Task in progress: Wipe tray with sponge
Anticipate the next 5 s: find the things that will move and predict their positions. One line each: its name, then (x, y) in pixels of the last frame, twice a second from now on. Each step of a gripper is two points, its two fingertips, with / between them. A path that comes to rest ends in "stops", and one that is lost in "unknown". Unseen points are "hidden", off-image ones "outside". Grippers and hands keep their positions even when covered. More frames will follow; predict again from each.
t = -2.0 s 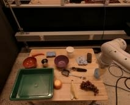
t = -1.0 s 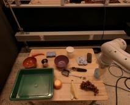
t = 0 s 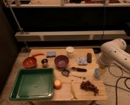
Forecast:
robot's right gripper: (99, 75)/(96, 63) (99, 75)/(96, 63) (93, 72)/(89, 60) (78, 69)/(74, 57) (62, 67)/(59, 56) (62, 67)/(58, 56) (61, 67)/(57, 55) (59, 59)/(55, 49) (54, 53)/(52, 47) (51, 55)/(47, 44) (50, 55)/(47, 45)

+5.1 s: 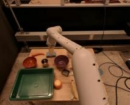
blue sponge: (51, 54) (51, 54) (51, 54) (51, 54) (51, 54) (53, 52) (54, 49) (54, 49) (54, 49) (54, 48) (54, 47)
robot's right gripper: (50, 55)/(47, 45) (50, 57)/(47, 47) (50, 57)/(48, 48) (51, 58)/(50, 49) (51, 57)/(50, 52) (51, 53)/(51, 51) (54, 49)/(54, 47) (54, 49)/(53, 47) (54, 49)/(53, 47) (54, 49)/(53, 47) (53, 47)/(53, 45)

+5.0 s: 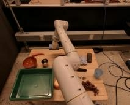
blue sponge: (54, 47) (52, 47) (51, 47) (50, 48) (49, 50) (47, 55) (41, 65) (36, 76) (35, 83) (34, 90) (34, 92)
robot's right gripper: (53, 47)/(53, 45) (52, 48)/(52, 46) (51, 49)/(50, 47) (49, 49)/(49, 46) (49, 50)/(48, 48) (47, 54)/(46, 51) (41, 65)/(40, 62) (36, 72)/(35, 69) (35, 76)/(33, 73) (33, 89)/(31, 86) (33, 90)/(31, 87)

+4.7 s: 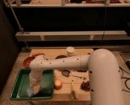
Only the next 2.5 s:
blue sponge: (34, 91) (34, 92) (35, 92) (38, 91) (41, 83) (37, 79)
robot's right gripper: (33, 90)/(31, 87) (33, 90)/(31, 87) (33, 91)/(31, 89) (37, 90)/(36, 88) (40, 81)/(39, 78) (33, 78)/(32, 75)

